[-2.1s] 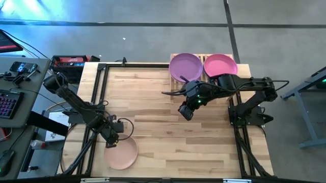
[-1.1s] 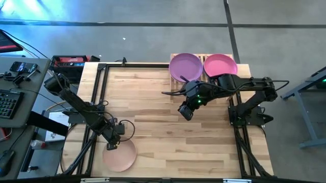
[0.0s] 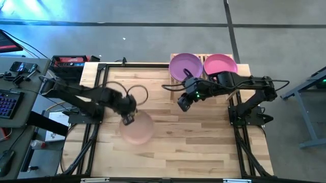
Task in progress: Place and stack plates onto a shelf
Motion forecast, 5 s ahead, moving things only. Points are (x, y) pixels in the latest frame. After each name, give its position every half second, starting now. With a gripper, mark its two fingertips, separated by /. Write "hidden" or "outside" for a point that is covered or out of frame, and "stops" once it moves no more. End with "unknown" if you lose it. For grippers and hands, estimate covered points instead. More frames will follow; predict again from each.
light pink plate: (137, 127) (139, 112) (142, 97) (143, 89) (143, 85) (145, 83) (147, 83) (147, 83) (148, 83) (150, 83) (153, 83)
robot's left gripper: (129, 113)/(129, 113) (135, 92)/(135, 92) (133, 82)/(133, 82) (132, 77)/(132, 77) (131, 75)/(131, 75) (135, 72)/(135, 72) (135, 73)/(135, 73) (135, 73)/(135, 73) (136, 74)/(136, 74) (136, 74)/(136, 74) (141, 74)/(141, 74)
robot's right gripper: (179, 99)/(182, 96) (177, 85)/(180, 82) (171, 81)/(174, 78) (165, 77)/(168, 74) (166, 72)/(170, 69) (165, 71)/(168, 68) (165, 72)/(168, 68) (163, 73)/(166, 70) (163, 75)/(166, 72) stops

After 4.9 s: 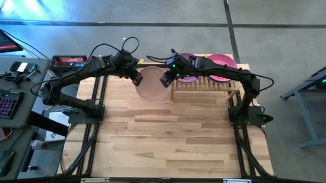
light pink plate: (152, 83) (155, 83) (159, 85) (170, 77) (182, 61) (185, 60) (186, 64) (186, 65) stops
robot's left gripper: (140, 74)/(140, 74) (141, 73)/(142, 74) (142, 73)/(144, 75) (142, 67)/(144, 69) stops
robot's right gripper: (164, 75)/(167, 73) (166, 76)/(166, 76) (168, 78)/(168, 78) (180, 70)/(180, 70) (194, 51)/(194, 51) (197, 55)/(197, 55) (196, 58)/(196, 58) (195, 59)/(197, 59) (198, 56)/(200, 56) (193, 63)/(196, 62) (193, 67)/(195, 65)

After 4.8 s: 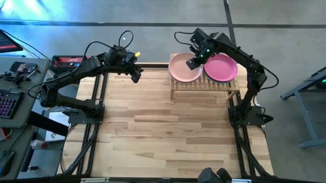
robot's left gripper: (141, 68)/(143, 70) (141, 68)/(143, 70) (141, 68)/(143, 71) (138, 80)/(139, 83) (131, 95)/(130, 99) (123, 107)/(121, 111) (126, 111)/(124, 115) (129, 115)/(128, 118) stops
robot's right gripper: (193, 66)/(196, 65) (192, 68)/(195, 67) (193, 66)/(195, 65) (185, 64)/(187, 62) (168, 78)/(169, 75) (160, 94)/(159, 90) (161, 99)/(160, 97) (169, 106)/(167, 102) (205, 92)/(203, 87) (241, 76)/(240, 71) (244, 78)/(243, 73)

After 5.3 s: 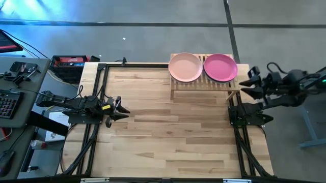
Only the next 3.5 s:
robot's left gripper: (130, 114)/(129, 117) (130, 114)/(129, 117) (130, 114)/(129, 117) (130, 114)/(129, 117) (130, 114)/(129, 117) (130, 114)/(129, 117) (129, 119)/(127, 122) (128, 120)/(126, 123)
robot's right gripper: (240, 88)/(239, 84) (220, 98)/(220, 94) (208, 108)/(208, 105) (205, 111)/(205, 108) stops

